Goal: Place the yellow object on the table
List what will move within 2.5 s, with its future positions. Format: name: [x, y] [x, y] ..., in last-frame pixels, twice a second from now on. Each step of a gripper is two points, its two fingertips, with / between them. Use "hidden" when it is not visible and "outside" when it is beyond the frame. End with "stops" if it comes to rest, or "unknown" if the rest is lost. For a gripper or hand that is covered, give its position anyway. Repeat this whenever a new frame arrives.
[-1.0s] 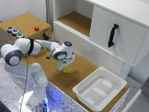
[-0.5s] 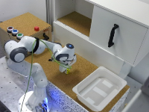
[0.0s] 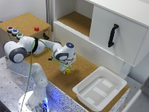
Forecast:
gripper: [65, 70]/[71, 66] [64, 67]/[68, 62] [63, 62]/[62, 56] [62, 54]/[57, 50] [62, 52]/[56, 48] [62, 52]/[56, 48]

